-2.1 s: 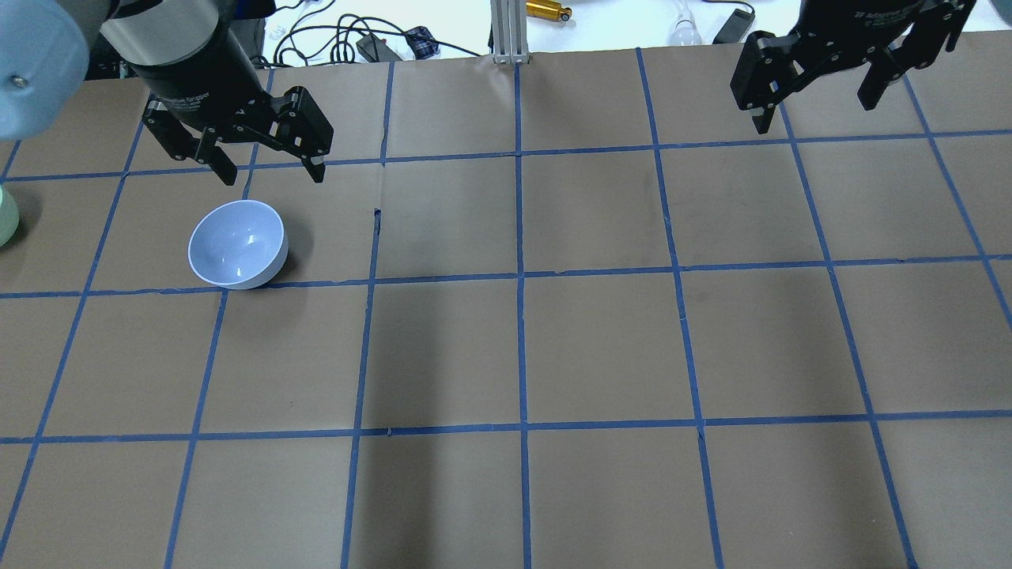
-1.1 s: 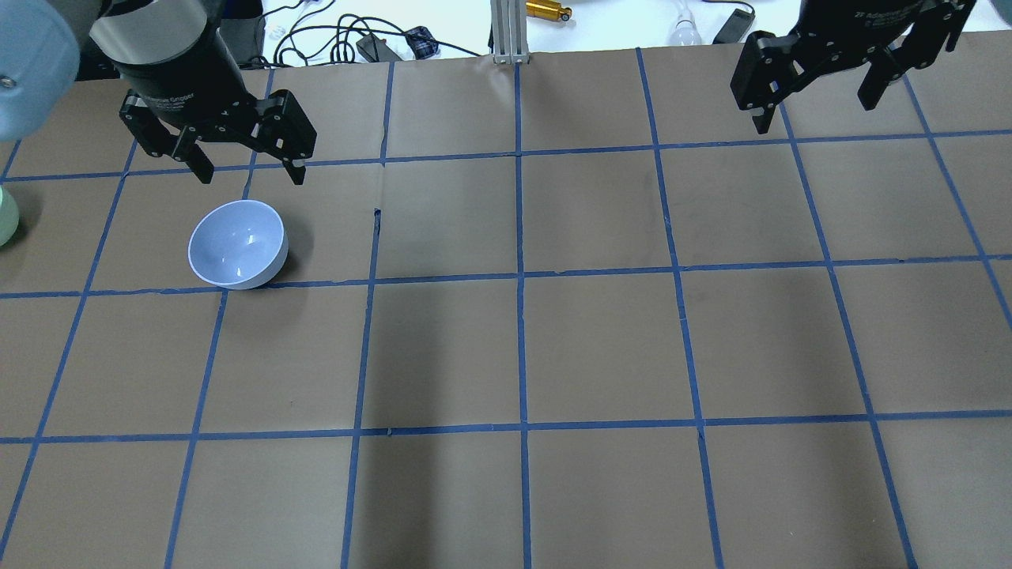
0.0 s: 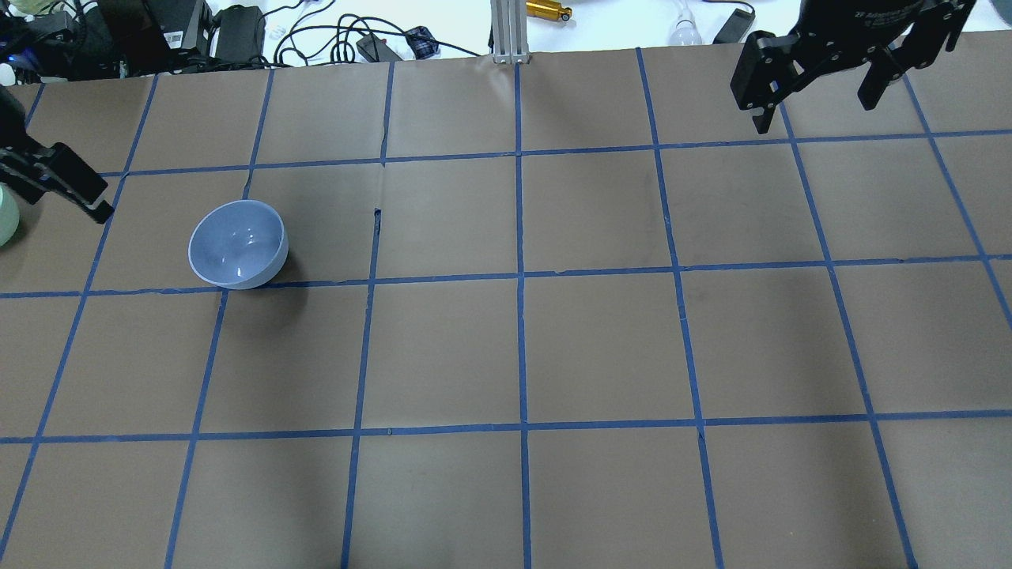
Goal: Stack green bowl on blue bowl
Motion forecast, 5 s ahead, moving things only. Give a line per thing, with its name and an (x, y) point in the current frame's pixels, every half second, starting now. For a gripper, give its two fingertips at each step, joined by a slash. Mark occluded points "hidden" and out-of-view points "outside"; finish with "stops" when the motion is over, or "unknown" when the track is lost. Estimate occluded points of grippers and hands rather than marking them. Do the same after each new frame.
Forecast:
robot's left gripper: (36, 196)/(101, 217) outside/(20, 237) outside outside outside outside outside outside outside outside outside

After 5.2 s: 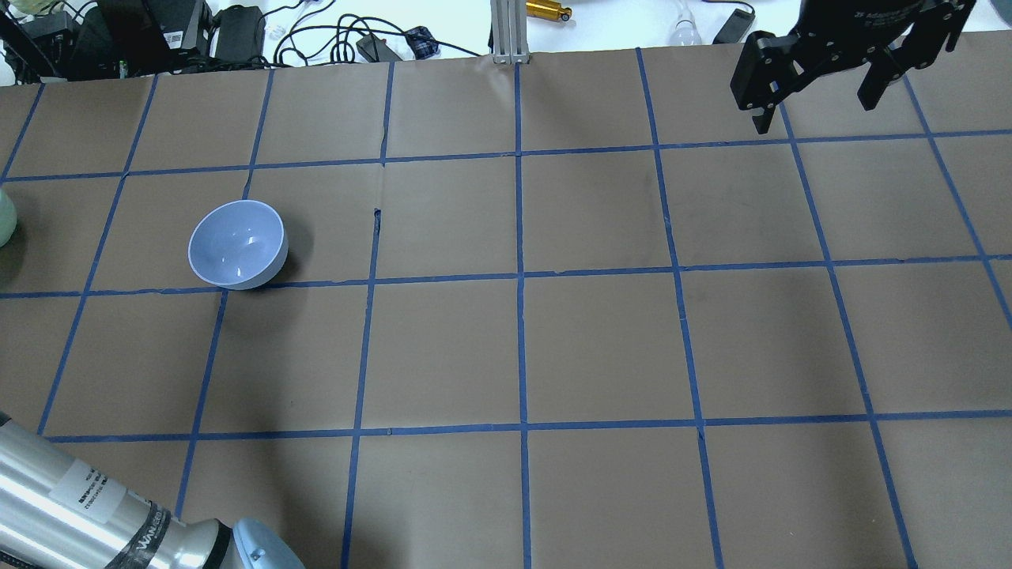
green bowl: (0, 217) (13, 187) (27, 158) (92, 148) (165, 164) (189, 187) (213, 211) (221, 225) (229, 239) stops
robot's left gripper: outside outside outside (72, 181)/(71, 183) (168, 215)/(167, 218) (191, 247)/(190, 249) (197, 258)/(196, 261) (198, 260)/(197, 263) (201, 241)/(190, 277) (191, 199)/(197, 258) (221, 159)/(261, 206)

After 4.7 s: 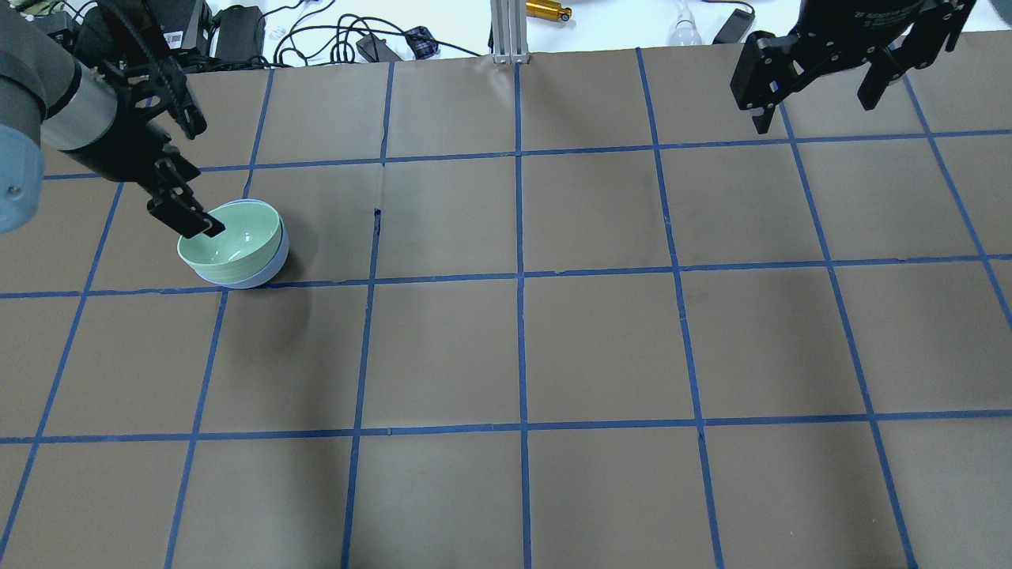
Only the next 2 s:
robot's left gripper: (199, 181)/(219, 237) (225, 161)/(272, 203) (246, 178)/(310, 206) (235, 204)/(315, 213) (231, 213)/(316, 216)

